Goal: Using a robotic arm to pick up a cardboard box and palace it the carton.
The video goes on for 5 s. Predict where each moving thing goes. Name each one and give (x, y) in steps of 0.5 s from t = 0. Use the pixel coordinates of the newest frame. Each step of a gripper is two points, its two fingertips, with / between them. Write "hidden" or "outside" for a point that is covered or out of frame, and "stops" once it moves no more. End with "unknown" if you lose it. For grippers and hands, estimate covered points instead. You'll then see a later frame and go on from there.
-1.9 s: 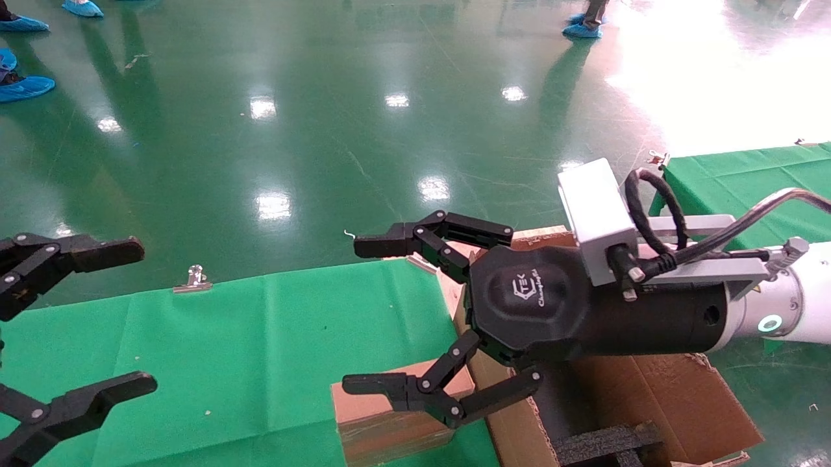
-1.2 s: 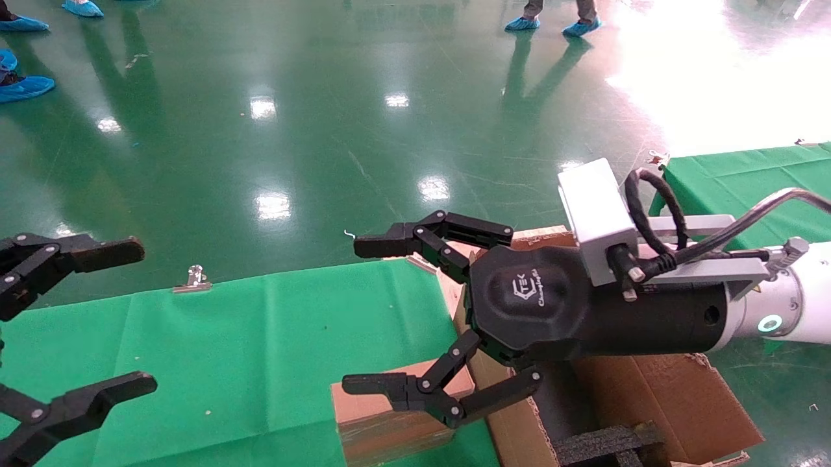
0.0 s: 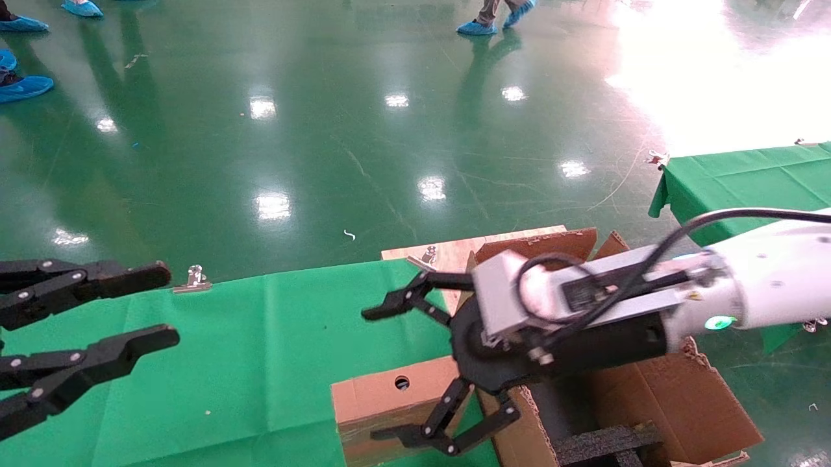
small cardboard box: (401, 414) (401, 414) (401, 414) (401, 414) (401, 414) (400, 417) (406, 413) (418, 349) (442, 255) (507, 255) (572, 255)
robot's left gripper: (62, 365)/(57, 298) (69, 339)/(67, 318) (70, 331)/(69, 325) (69, 332)/(69, 323) (67, 350)/(63, 308) (53, 382)/(46, 287) (36, 404)/(30, 277) stops
robot's right gripper: (376, 422)/(368, 327) (389, 427)/(373, 353) (418, 424)/(393, 361) (426, 431)/(397, 371) (422, 431)/(395, 376) (414, 422)/(397, 386) (413, 412)/(402, 388) (426, 341)/(417, 318) (442, 225)/(435, 200) (488, 189)/(483, 164) (605, 214)/(603, 190)

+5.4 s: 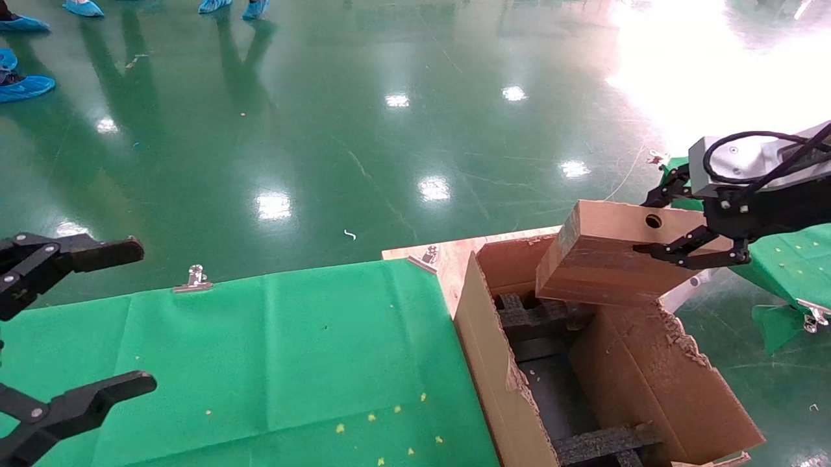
small cardboard box: (625, 254) (640, 256) (658, 273) (660, 294) (654, 312) (647, 325) (641, 336) (631, 348) (627, 359) (627, 367) (624, 369)
robot's right gripper: (643, 238)/(642, 215) (648, 240)/(651, 219) (667, 249)/(682, 238) (667, 264)/(685, 258) (657, 281)/(675, 276) (649, 294)/(666, 289) (642, 307)/(659, 302) (629, 322)/(645, 316) (626, 341)/(641, 336) (625, 353)/(641, 348) (619, 356)/(631, 352)

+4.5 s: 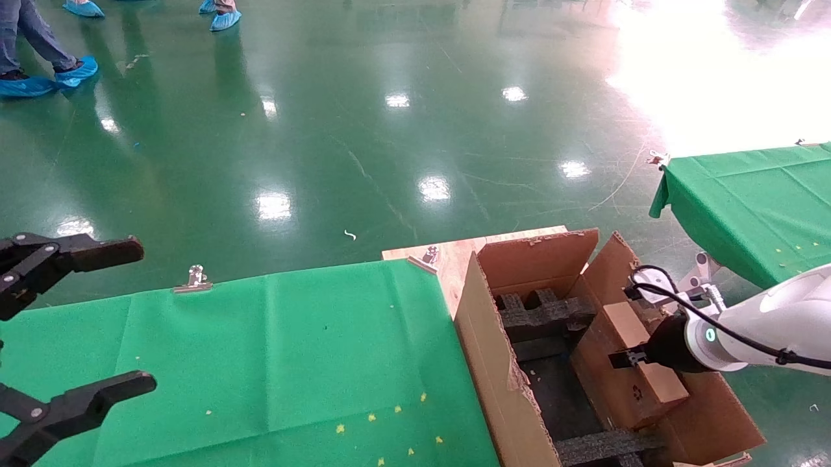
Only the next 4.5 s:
small cardboard box: (627, 367) (624, 369) (620, 371) (614, 374) (593, 384) stops
robot's right gripper: (625, 353)/(641, 348) (619, 356)/(631, 352) (614, 356)/(625, 352) (613, 356)/(630, 349) (604, 337)/(637, 324) (564, 241)/(605, 225) (523, 177)/(567, 159) (512, 202)/(553, 182) (463, 255)/(499, 230) (408, 302)/(437, 263)

